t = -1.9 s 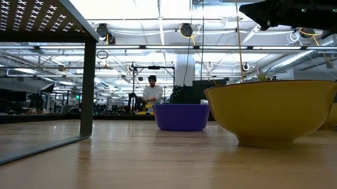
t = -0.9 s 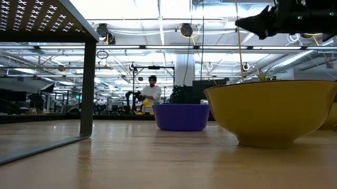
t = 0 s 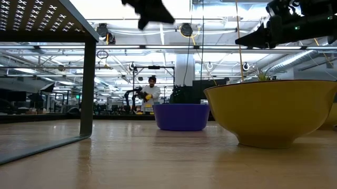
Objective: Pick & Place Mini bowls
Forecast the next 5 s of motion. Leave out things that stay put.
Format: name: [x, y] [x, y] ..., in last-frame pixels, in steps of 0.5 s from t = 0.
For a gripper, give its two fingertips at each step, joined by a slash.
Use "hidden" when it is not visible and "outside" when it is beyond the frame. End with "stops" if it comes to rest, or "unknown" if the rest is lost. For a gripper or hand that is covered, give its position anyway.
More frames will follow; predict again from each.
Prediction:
purple mini bowl: [182, 117] [182, 117] [182, 117] [182, 117] [185, 117] [203, 117] [210, 116] stops
robot's left gripper: [173, 23]/[174, 22] [169, 38]/[168, 31] [141, 34]/[139, 30] [135, 40]/[134, 35] stops
robot's right gripper: [235, 40]/[235, 40] [235, 42]/[236, 42] [221, 32]/[222, 35] [198, 82]/[202, 84] [202, 100]/[205, 102] [208, 109]/[211, 106] [209, 100]/[213, 95] [221, 103]/[226, 102] [221, 110]/[228, 110] stops

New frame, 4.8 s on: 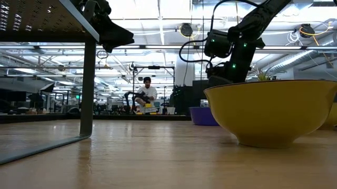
purple mini bowl: [210, 116] [211, 116] [212, 116] [202, 111] [182, 93] [173, 70] [169, 63] [164, 57] [160, 52] [155, 51] [144, 39]
robot's left gripper: [135, 40]/[134, 36] [135, 41]/[134, 36] [135, 41]/[134, 36] [135, 41]/[134, 36] [138, 43]/[137, 38] [138, 46]/[140, 44] [142, 47]/[144, 44] [149, 48]/[153, 47] [144, 49]/[149, 49] [144, 49]/[147, 49] [141, 45]/[141, 45]
robot's right gripper: [222, 110]/[226, 110] [222, 110]/[225, 110] [224, 110]/[225, 110] [210, 103]/[210, 103] [189, 82]/[189, 82] [180, 56]/[180, 56] [174, 45]/[174, 45] [174, 44]/[174, 44] [172, 43]/[172, 43] [168, 38]/[168, 38] [169, 43]/[170, 42]

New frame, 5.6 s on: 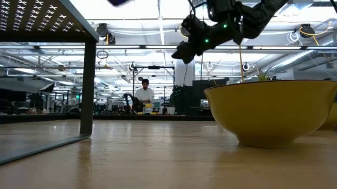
robot's left gripper: [120, 0]/[120, 0] outside outside outside outside outside outside outside outside outside outside

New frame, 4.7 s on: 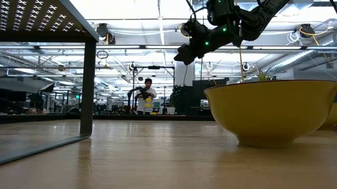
yellow mini bowl with patterned interior: [325, 116] [325, 116] [325, 116] [325, 116] [325, 116] [325, 116] [325, 116] [327, 113] [330, 112] [334, 115] [336, 115]
robot's right gripper: [177, 59]/[180, 57] [176, 58]/[180, 56] [187, 23]/[189, 24] [270, 47]/[273, 48] [299, 62]/[303, 61] [323, 83]/[328, 82] [319, 86]/[327, 85] [321, 97]/[329, 95] [309, 105]/[316, 104] [288, 104]/[295, 105] [295, 80]/[302, 82]

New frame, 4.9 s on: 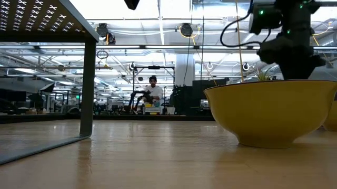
yellow mini bowl with patterned interior: [336, 115] [336, 115] [336, 115] [323, 112] hidden hidden hidden hidden hidden hidden hidden
robot's right gripper: [290, 84]/[297, 87] [322, 72]/[329, 75] outside [316, 100]/[316, 100] [250, 97]/[250, 97] [248, 97]/[248, 97] [257, 101]/[257, 101] [253, 96]/[257, 97] [279, 98]/[287, 97] [274, 104]/[282, 103] [271, 107]/[279, 106]

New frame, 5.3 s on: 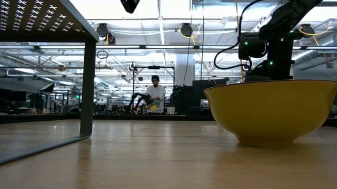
yellow mini bowl with patterned interior: hidden hidden [246, 91] [222, 73] [200, 49] [188, 45] [181, 43] [179, 40] [176, 39] [166, 31] [155, 19]
robot's left gripper: outside outside outside [181, 15]/[182, 13] [179, 20]/[180, 19] [163, 34]/[166, 34] [161, 40]/[170, 40] [162, 40]/[170, 40] [163, 37]/[166, 37] [159, 38]/[160, 38] [145, 15]/[145, 15]
robot's right gripper: [270, 109]/[278, 109] [270, 109]/[278, 109] [267, 107]/[267, 107] [231, 71]/[231, 71] [211, 44]/[211, 44] [197, 33]/[197, 33] [193, 42]/[193, 42] [191, 35]/[191, 35] [190, 36]/[190, 36] [186, 43]/[190, 42] [188, 51]/[195, 48]

